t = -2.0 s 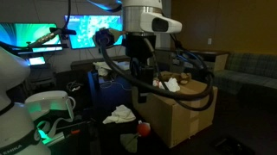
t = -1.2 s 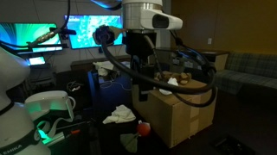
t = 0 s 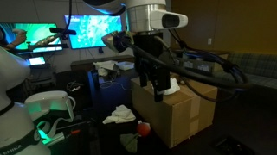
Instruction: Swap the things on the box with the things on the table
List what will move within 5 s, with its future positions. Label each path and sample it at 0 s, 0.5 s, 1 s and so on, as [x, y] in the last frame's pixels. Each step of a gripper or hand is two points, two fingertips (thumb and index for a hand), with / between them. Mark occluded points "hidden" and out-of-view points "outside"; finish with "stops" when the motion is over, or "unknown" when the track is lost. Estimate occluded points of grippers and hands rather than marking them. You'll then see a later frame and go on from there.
white plastic bag: [167, 87] [167, 87] [168, 87] [169, 86] [171, 85] [174, 84] [177, 98] [181, 123] [186, 148] hidden hidden
human hand: [20, 31]/[26, 34] [32, 34]/[37, 37] [36, 36]/[41, 38] [36, 37]/[41, 40] outside outside outside outside outside outside outside
gripper: [159, 101]/[144, 88] [173, 87]/[159, 79] [171, 84]/[159, 78] [178, 89]/[167, 84] [179, 93]/[171, 89] [179, 88]/[177, 87] [181, 96]/[179, 95] [181, 129]/[180, 127] [190, 145]/[183, 137] outside/[188, 143] outside

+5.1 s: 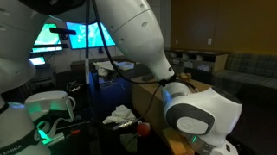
blue cloth: hidden hidden hidden hidden hidden hidden [153, 147] [155, 117] [159, 101] [163, 90] [165, 87]
gripper: outside outside outside outside outside outside outside/[156, 153] [160, 124]/[160, 123] [163, 100]/[162, 100] [167, 94]/[167, 94] [172, 91]/[171, 91]

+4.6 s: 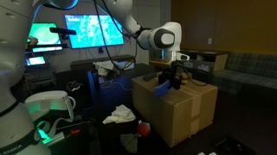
blue cloth: [164, 88] [166, 87] [167, 86] [168, 86] [171, 87] [174, 88] [176, 89] [179, 90] stops
human hand: [33, 38]/[38, 40] outside outside outside outside outside outside [42, 36]/[45, 38] outside outside outside
gripper: [169, 93]/[168, 93] [172, 91]/[171, 91] [173, 90]/[172, 90] [174, 89]/[173, 89] [178, 87]/[172, 85] [184, 79]/[171, 76] [182, 72]/[169, 70] [179, 73]/[167, 71] [178, 78]/[167, 75] [179, 83]/[168, 80] [176, 82]/[172, 81]

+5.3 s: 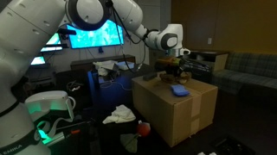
brown teddy bear: [176, 77] [173, 75] [170, 72] [166, 78] [161, 105] [154, 128] [150, 141] [148, 147] [146, 153] stops
gripper: [175, 81]/[173, 81] [175, 76]/[173, 75] [166, 69]/[164, 68] [166, 80]/[164, 79] [159, 106]/[158, 105] [146, 128]/[144, 127] [139, 141]/[138, 139] [138, 147]/[136, 144] [143, 148]/[136, 138] [145, 133]/[135, 125] [139, 119]/[129, 115]

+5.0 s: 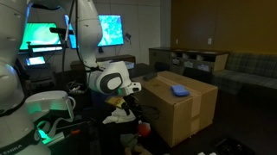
red plush radish with green leaves: [136, 135] [136, 135] [136, 135] [136, 135] [136, 136] [136, 136] [136, 133] [135, 128] [138, 113] [142, 93] [146, 78]
gripper: [139, 119]/[129, 115] [136, 120]/[127, 115] [138, 122]/[130, 115] [143, 127]/[135, 118] [142, 131]/[134, 123] [145, 134]/[141, 130] [141, 132]/[141, 131] [140, 127]/[140, 127] [139, 108]/[139, 108] [144, 87]/[144, 87] [148, 72]/[148, 72]

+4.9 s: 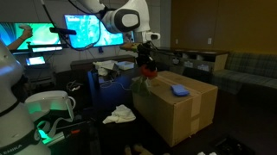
red plush radish with green leaves: [145, 79] [151, 76] [162, 80] [168, 82] [168, 82] [166, 82] stops
human hand: [26, 27]/[32, 29] [39, 34]/[44, 36] [42, 35]/[47, 37] outside outside outside outside [36, 35]/[40, 37] [36, 35]/[40, 38] [36, 36]/[40, 38] outside
gripper: [147, 74]/[147, 74] [155, 72]/[155, 72] [166, 78]/[166, 78] [178, 81]/[172, 80] [178, 76]/[167, 74] [170, 78]/[159, 76] [165, 76]/[154, 75] [157, 75]/[146, 73] [152, 77]/[141, 76] [151, 79]/[141, 78] [149, 79]/[142, 78]

